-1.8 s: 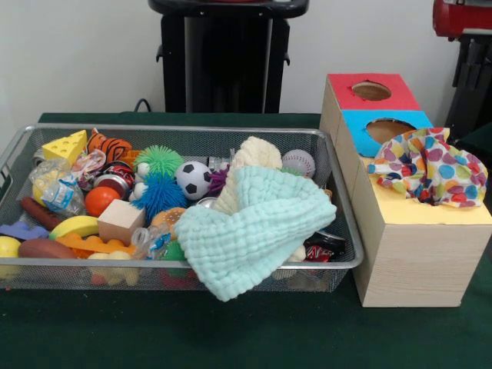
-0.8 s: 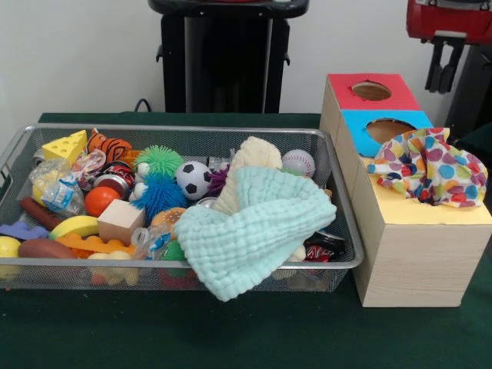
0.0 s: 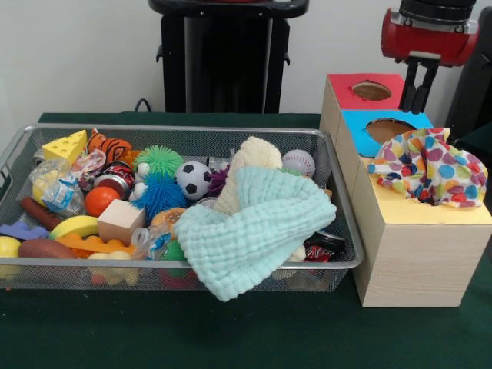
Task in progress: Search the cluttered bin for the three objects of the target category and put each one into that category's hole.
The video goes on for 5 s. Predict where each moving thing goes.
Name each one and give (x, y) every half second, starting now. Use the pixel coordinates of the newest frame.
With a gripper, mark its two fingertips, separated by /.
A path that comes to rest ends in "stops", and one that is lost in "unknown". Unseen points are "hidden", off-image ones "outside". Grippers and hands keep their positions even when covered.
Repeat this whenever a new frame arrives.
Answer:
polka-dot tissue paper: (428, 168) (428, 168) (428, 168) (428, 168) (428, 169) (428, 170) (429, 171) (433, 173) (434, 175) (425, 186) (410, 196)
gripper: (406, 110)/(406, 110) (418, 120)/(418, 120) (431, 121)/(431, 121) (430, 127)/(430, 127) (429, 132)/(429, 132) (423, 140)/(423, 140) (423, 153)/(423, 153) (440, 168)/(440, 168) (450, 170)/(450, 170) (441, 181)/(441, 181) (409, 198)/(409, 198)

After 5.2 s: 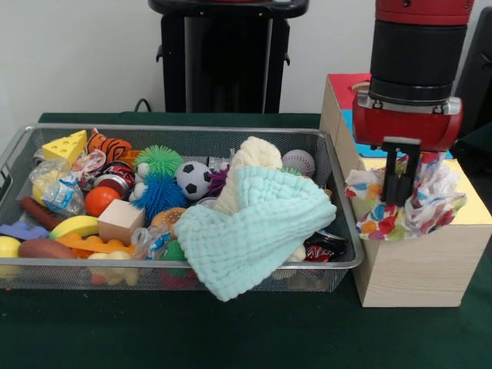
polka-dot tissue paper: (406, 199) (404, 184) (429, 170) (430, 167) (429, 175) (428, 177) (425, 183) (424, 188) stops
gripper: (394, 203)/(394, 203) (387, 193)/(387, 193) (417, 174)/(417, 174) (425, 167)/(425, 167) (420, 185)/(420, 185) (418, 191)/(418, 191) (414, 204)/(414, 204) (410, 216)/(410, 216) (409, 229)/(409, 229) (414, 218)/(414, 218) (417, 212)/(417, 212)

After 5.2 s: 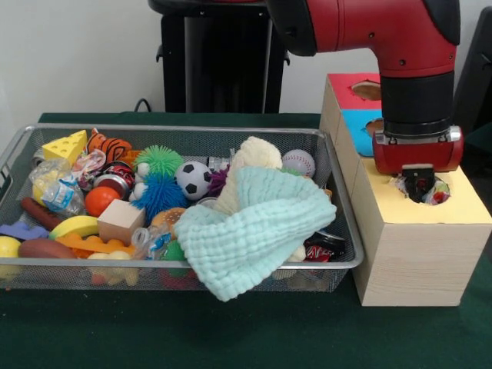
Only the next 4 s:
gripper: (417, 216)/(417, 216) (419, 217)/(419, 217) (420, 209)/(420, 209) (419, 208)/(419, 208) (423, 211)/(423, 211) (425, 212)/(425, 212) (434, 212)/(434, 212) (429, 207)/(429, 207) (427, 208)/(427, 208)

